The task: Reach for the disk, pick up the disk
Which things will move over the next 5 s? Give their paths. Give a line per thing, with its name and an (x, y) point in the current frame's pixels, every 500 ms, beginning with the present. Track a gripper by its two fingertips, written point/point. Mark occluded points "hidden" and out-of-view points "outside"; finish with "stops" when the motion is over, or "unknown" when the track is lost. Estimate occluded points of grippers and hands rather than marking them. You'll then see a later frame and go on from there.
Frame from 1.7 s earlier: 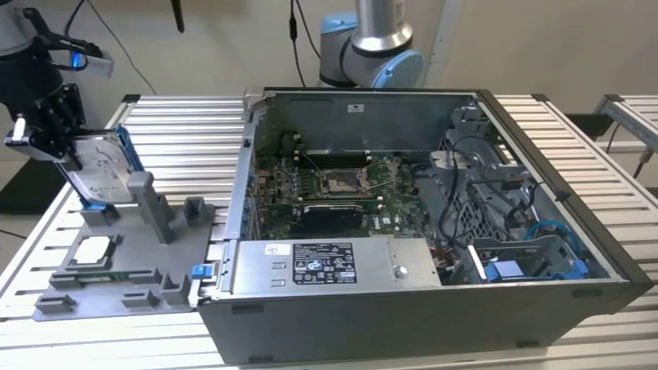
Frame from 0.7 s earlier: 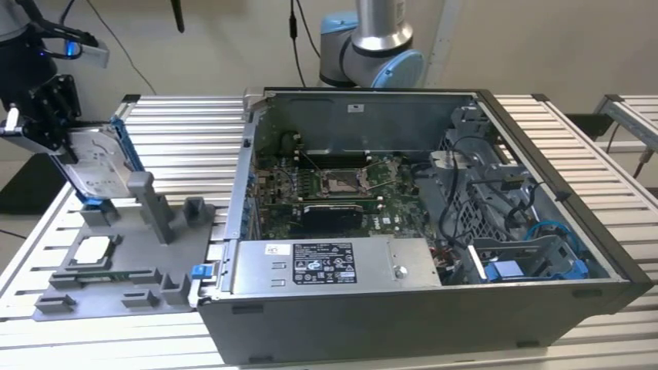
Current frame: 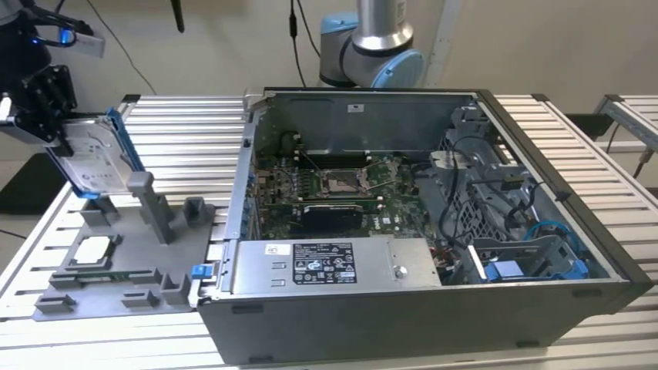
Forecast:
hard disk in blue caddy: (97, 156) (94, 151) (91, 146) (88, 140) (86, 135) (83, 130) (80, 124) (76, 120) (73, 115) (70, 110) (67, 105)
black two-finger gripper: (66, 155)/(69, 148) (63, 150)/(66, 143) (59, 145)/(63, 138) (56, 140)/(60, 133) (52, 135)/(56, 127) (49, 130)/(53, 122) (46, 125)/(50, 118) (42, 120)/(47, 113) (39, 115)/(43, 108) (35, 109)/(40, 102) (32, 104)/(36, 96)

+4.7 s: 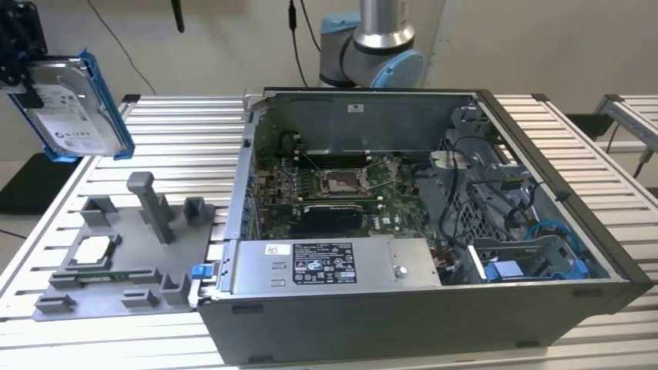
hard disk in blue caddy: (69, 108) (66, 102) (63, 97) (60, 91) (57, 85) (54, 79) (51, 73) (48, 67) (45, 61) (42, 55) (39, 49)
black two-finger gripper: (34, 107)/(38, 100) (30, 101)/(34, 94) (26, 96)/(31, 89) (22, 90)/(27, 83) (18, 84)/(23, 77) (14, 77)/(19, 70) (11, 70)/(16, 63) (7, 63)/(12, 57) (3, 57)/(8, 50) (1, 52)/(6, 46) outside

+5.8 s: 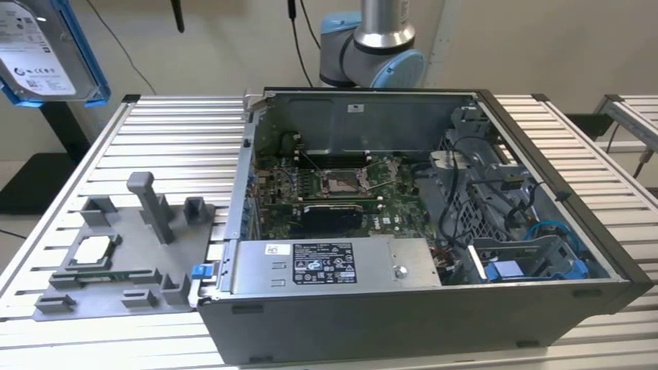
hard disk in blue caddy: (34, 40) (31, 33) (28, 28) (25, 23) (22, 16) (18, 9) (15, 3) (16, 2) (25, 2) (40, 2) (43, 2)

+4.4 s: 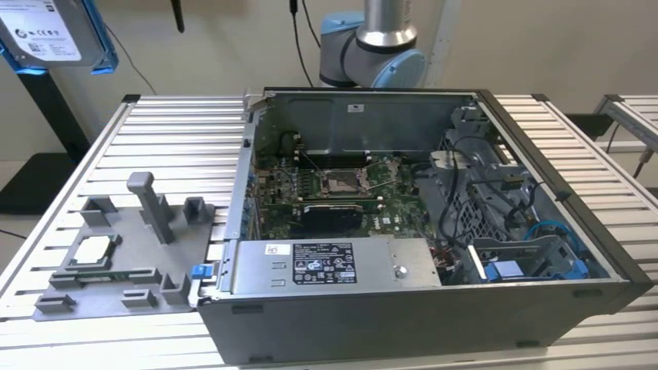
hard disk in blue caddy: (39, 2) (42, 2) (49, 2) (62, 2) (75, 2) (87, 2) (100, 2) (113, 2) (126, 2) (139, 2) (148, 2)

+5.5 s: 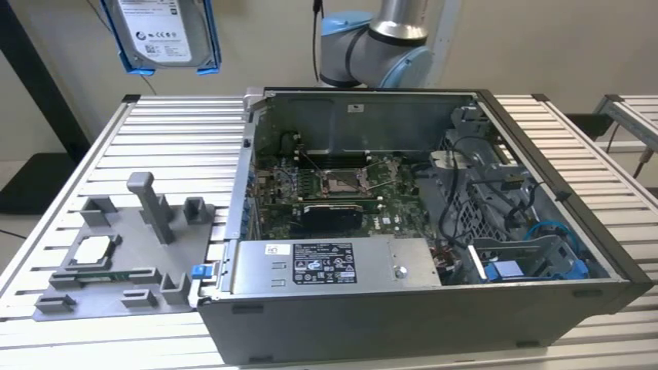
hard disk in blue caddy: (157, 2) (169, 2) (183, 2) (194, 2) (204, 2) (212, 2) (224, 2) (236, 2) (246, 2) (257, 2) (267, 2)

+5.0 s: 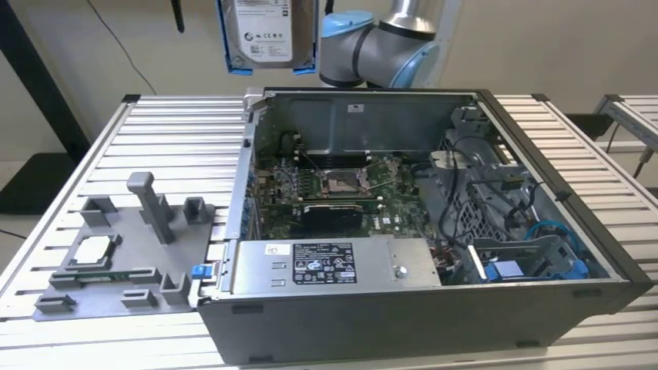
hard disk in blue caddy: (267, 2) (277, 2) (286, 2) (294, 2) (307, 2) (317, 2) (329, 2) (343, 2) (359, 2) (370, 2) (377, 2)

